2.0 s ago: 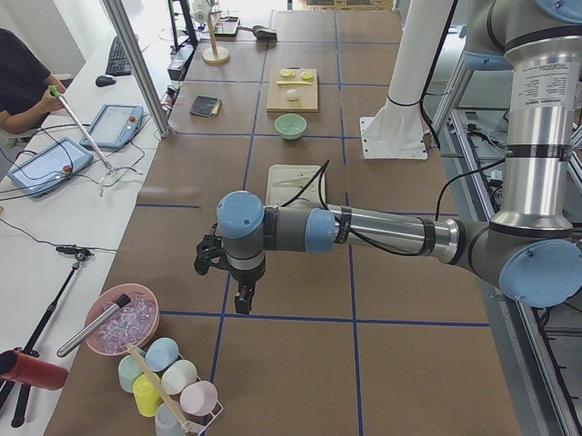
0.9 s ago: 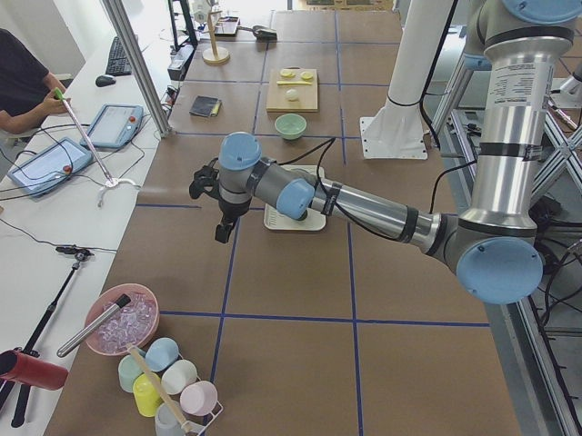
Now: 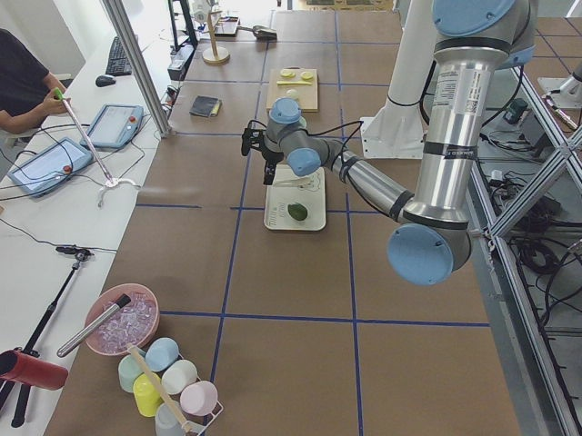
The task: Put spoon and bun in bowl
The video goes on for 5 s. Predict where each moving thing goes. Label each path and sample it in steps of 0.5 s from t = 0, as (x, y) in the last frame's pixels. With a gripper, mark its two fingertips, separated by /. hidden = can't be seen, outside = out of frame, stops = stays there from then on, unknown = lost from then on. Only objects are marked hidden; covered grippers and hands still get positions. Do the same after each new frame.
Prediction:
white spoon: (290, 183) (290, 183) (290, 183) (290, 183) (290, 183) (289, 167) (287, 143) (279, 127) (275, 119) stops
robot's left gripper: (266, 184)/(269, 163) (277, 181)/(277, 164) (281, 188)/(280, 173) (285, 189)/(285, 177) (288, 186)/(288, 181) (289, 178)/(289, 175) (282, 147)/(282, 143) (276, 124)/(276, 120) (272, 120)/(271, 116) stops
robot's right gripper: (281, 8)/(281, 3) (279, 19)/(281, 14) (277, 31)/(280, 26) (277, 36)/(280, 31) (277, 37)/(280, 32) (277, 41)/(280, 35) (279, 57)/(281, 50) (279, 78)/(281, 69) (285, 94)/(287, 85) (289, 100)/(291, 90) (291, 100)/(293, 92)

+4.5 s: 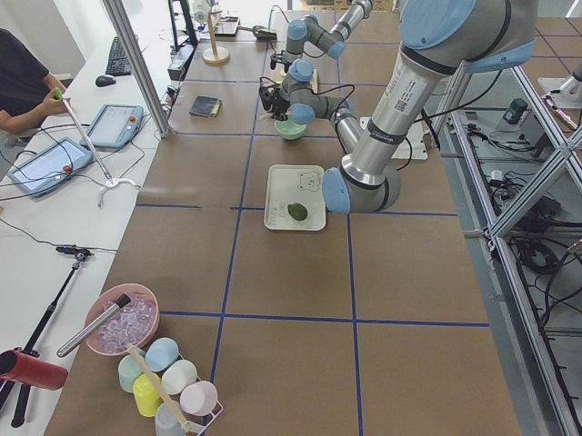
white spoon: (275, 118) (276, 119) (276, 121) (283, 126) (283, 127) (283, 126) hidden hidden hidden hidden (283, 126)
robot's left gripper: (274, 118)/(273, 114) (273, 120)/(272, 116) (273, 121)/(272, 118) (277, 124)/(273, 112) (271, 125)/(268, 105) (250, 143)/(253, 125) (225, 162)/(233, 145) (209, 173)/(221, 158) (197, 184)/(212, 169) (193, 198)/(209, 182) (190, 240)/(207, 219)
robot's right gripper: (289, 100)/(291, 89) (291, 100)/(293, 92) (292, 97)/(292, 94) (290, 94)/(291, 92) (282, 91)/(282, 89) (280, 106)/(280, 104) (287, 117)/(287, 116) (288, 119)/(289, 111) (288, 118)/(289, 110) (285, 114)/(287, 106) (273, 80)/(275, 72)

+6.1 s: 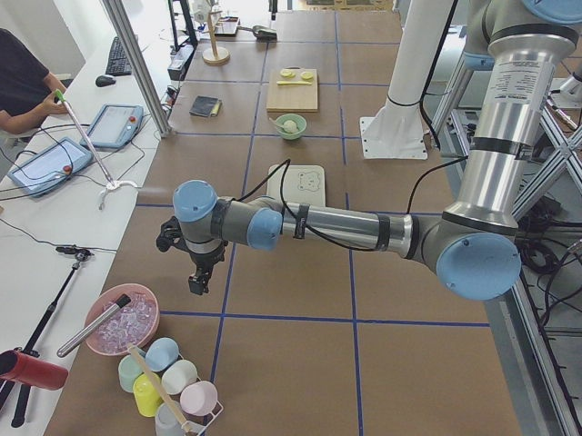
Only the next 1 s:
robot's left gripper: (205, 290)/(221, 261) (210, 296)/(224, 267) (218, 304)/(232, 274)
robot's right gripper: (276, 21)/(273, 13) (285, 12)/(282, 4) (291, 13)/(289, 6)

